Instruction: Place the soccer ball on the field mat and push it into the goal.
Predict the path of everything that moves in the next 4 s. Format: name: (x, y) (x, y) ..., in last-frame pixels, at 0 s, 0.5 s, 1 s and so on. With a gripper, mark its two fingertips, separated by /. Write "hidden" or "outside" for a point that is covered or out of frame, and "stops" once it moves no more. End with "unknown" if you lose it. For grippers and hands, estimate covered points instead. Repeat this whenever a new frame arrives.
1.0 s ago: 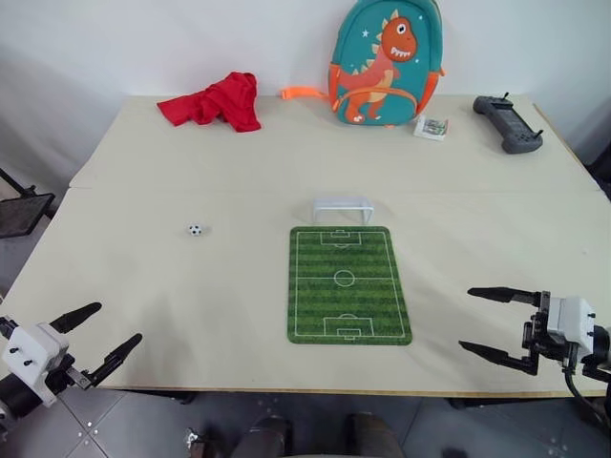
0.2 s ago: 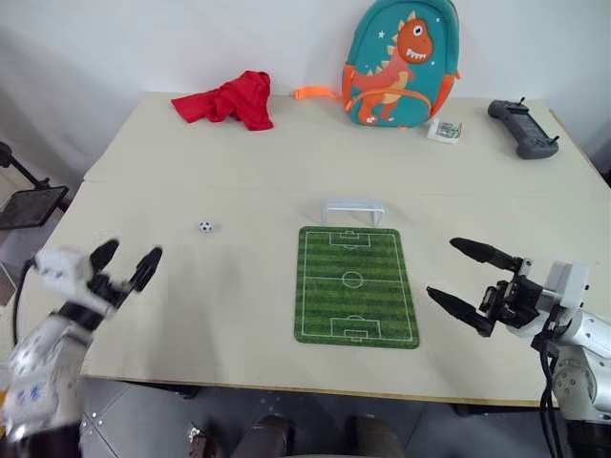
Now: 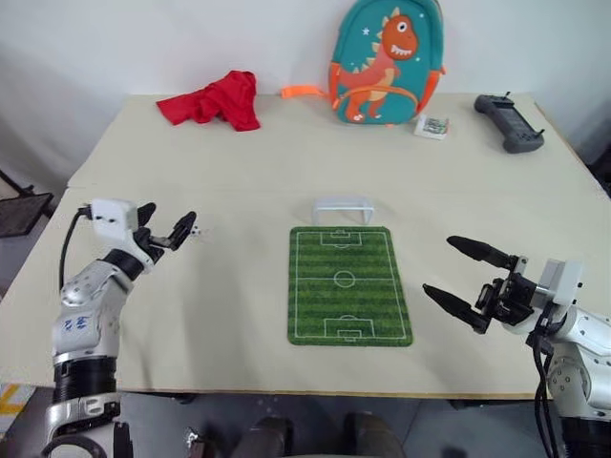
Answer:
small soccer ball: (194, 230) hidden hidden hidden (343, 322) (345, 323) (347, 323) (353, 314) (356, 307)
left gripper: (155, 204)/(195, 213) (189, 220)/(212, 225) (207, 213)/(221, 219) (282, 264)/(290, 275) (357, 315)/(359, 331) (358, 314)/(362, 334) (357, 302)/(362, 335) (342, 337)/(345, 355) (339, 352)/(342, 361)
right gripper: (447, 239)/(423, 284) (442, 243)/(416, 286) (445, 239)/(417, 282) (462, 275)/(443, 325) (478, 310)/(469, 367) (474, 298)/(459, 352) (473, 300)/(458, 353) (481, 297)/(465, 349) (489, 303)/(474, 356)

